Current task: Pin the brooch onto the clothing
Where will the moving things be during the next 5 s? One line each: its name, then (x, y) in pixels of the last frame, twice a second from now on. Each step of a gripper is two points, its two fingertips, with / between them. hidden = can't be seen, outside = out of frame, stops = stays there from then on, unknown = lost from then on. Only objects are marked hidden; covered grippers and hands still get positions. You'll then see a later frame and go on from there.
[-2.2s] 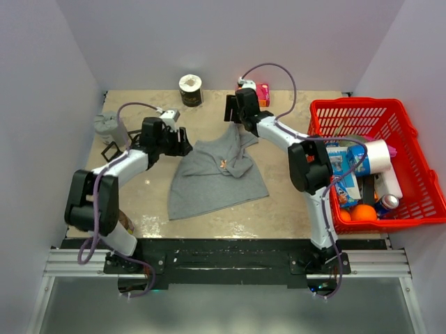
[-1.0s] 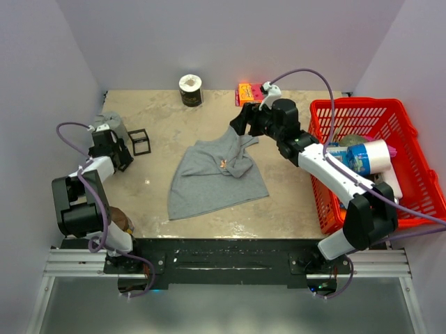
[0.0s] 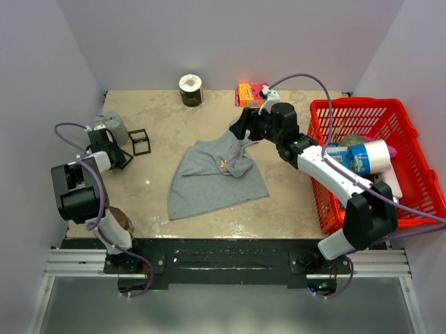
robot's left gripper: (110, 164)/(120, 160) (117, 162)/(127, 158) (165, 153)/(176, 155) (202, 161)/(208, 168) (205, 162)/(211, 170) (204, 157)/(213, 169) (206, 154)/(209, 161) (208, 158)/(209, 163) (208, 161)/(208, 162) (215, 157)/(216, 159) (212, 156)/(213, 158)
robot's right gripper: (231, 128)/(247, 126) (231, 128)/(246, 126) (227, 143)/(240, 141) (210, 162)/(219, 160) (207, 163)/(212, 162) (207, 161)/(207, 161) (209, 159)/(209, 159) (210, 158)/(210, 158) (211, 159)/(212, 158) (220, 150)/(228, 149) (222, 154)/(230, 158)

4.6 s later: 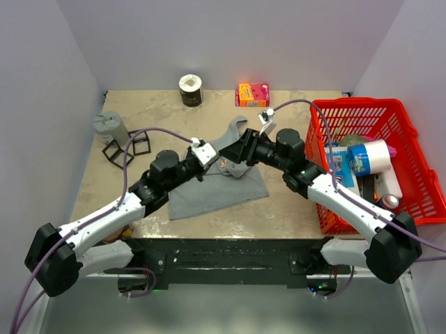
round white brooch: hidden hidden (219, 160) (214, 158) (214, 157) (224, 154) (227, 150) (224, 158) (222, 164) stops
robot's left gripper: (216, 155)/(217, 156) (211, 157)/(213, 159) (212, 159)/(213, 160) (212, 160)/(213, 162) (206, 155)/(219, 170) (196, 127)/(215, 143) (216, 142)/(223, 157) (220, 149)/(222, 162) (222, 156)/(222, 163) (222, 160)/(222, 163) (222, 161)/(222, 162)
robot's right gripper: (219, 152)/(228, 152) (222, 153)/(230, 157) (218, 153)/(225, 158) (213, 159)/(216, 161) (213, 158)/(214, 158) (226, 154)/(226, 154) (228, 152)/(228, 152) (225, 159)/(225, 158) (225, 166)/(225, 166) stops

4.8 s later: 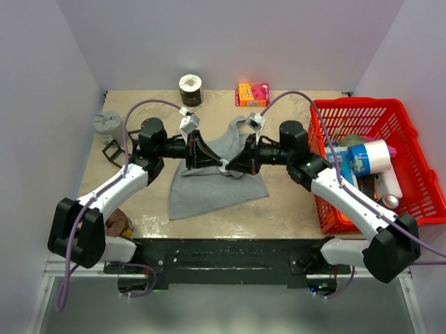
round white brooch: (224, 166) (225, 161) (225, 158) (225, 158) (225, 158) (224, 157) (223, 156) (224, 157) hidden (232, 161) (227, 159)
robot's right gripper: (227, 166)/(227, 166) (226, 165)/(227, 164) (226, 164)/(228, 162) (226, 160)/(228, 158) (226, 158)/(227, 157) (225, 158)/(226, 157) (224, 157)/(224, 157) (224, 157)/(224, 157) (225, 157)/(228, 156) (229, 157)/(240, 153) (239, 145)/(251, 141)

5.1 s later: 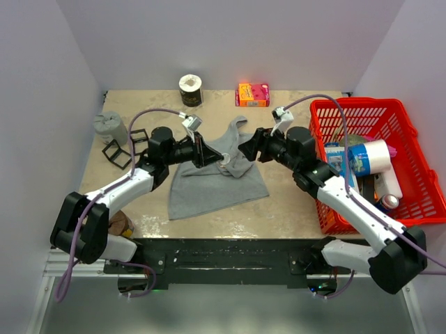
round white brooch: (224, 159) (210, 148) (205, 145) (204, 145) (203, 145) (203, 144) (204, 144) (204, 143) (216, 156) (232, 175) (232, 189)
grey sleeveless top: (217, 175) (217, 175) (217, 175) (218, 168) (218, 165) (218, 164) (219, 166) (222, 171) (225, 176) (228, 181) (231, 180)
robot's left gripper: (222, 156)/(223, 156) (203, 143)/(204, 143) (202, 142)/(203, 143) (202, 143)/(203, 143) (202, 143)/(203, 143) (202, 142)/(203, 143) (202, 142)/(203, 143) (202, 141)/(203, 142) (209, 144)/(210, 145) (228, 170)/(229, 171) (229, 202)/(230, 202)
robot's right gripper: (239, 146)/(252, 144) (229, 140)/(242, 140) (235, 141)/(236, 141) (220, 111)/(225, 111) (233, 134)/(249, 131) (250, 167)/(266, 165) (254, 171)/(266, 170) (263, 186)/(263, 186) (252, 199)/(265, 199) (253, 179)/(269, 178) (255, 173)/(256, 173)

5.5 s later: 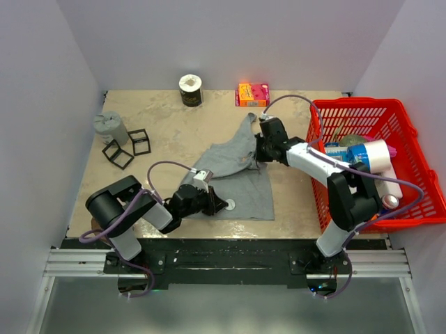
round white brooch: (230, 205) (227, 207) (232, 199) (238, 182) (236, 174) (236, 168) (237, 163) (239, 166) (240, 170) (241, 174) (241, 174)
robot's left gripper: (226, 203)/(227, 203) (223, 206)/(224, 207) (229, 198)/(230, 198) (231, 181)/(232, 181) (233, 176)/(234, 176) (233, 171)/(234, 171) (234, 161)/(235, 162) (236, 164)/(237, 164) (238, 165)/(239, 166) (238, 168)/(239, 169) (241, 169)/(242, 169)
robot's right gripper: (257, 157)/(257, 157) (253, 135)/(254, 135) (254, 136)/(267, 136) (250, 159)/(257, 159) (245, 162)/(251, 162) (248, 162)/(248, 162) (248, 159)/(248, 159) (246, 160)/(246, 160) (245, 162)/(245, 162) stops

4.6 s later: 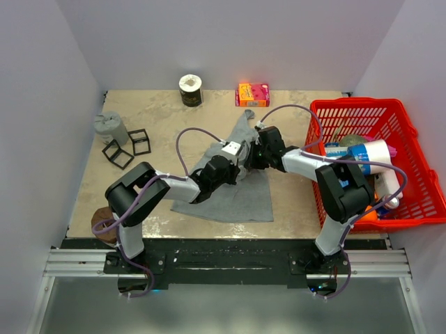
round white brooch: (241, 174) (241, 174) (241, 173) hidden hidden (242, 175) (243, 176) (245, 176) (248, 174) stops
robot's left gripper: (238, 169)/(239, 169) (239, 168)/(240, 169) (238, 167)/(239, 168) (239, 168)/(240, 169) (238, 169)/(239, 169) (240, 169)/(241, 170) (242, 172)/(243, 172) (244, 175)/(245, 175) (246, 174)/(247, 175) stops

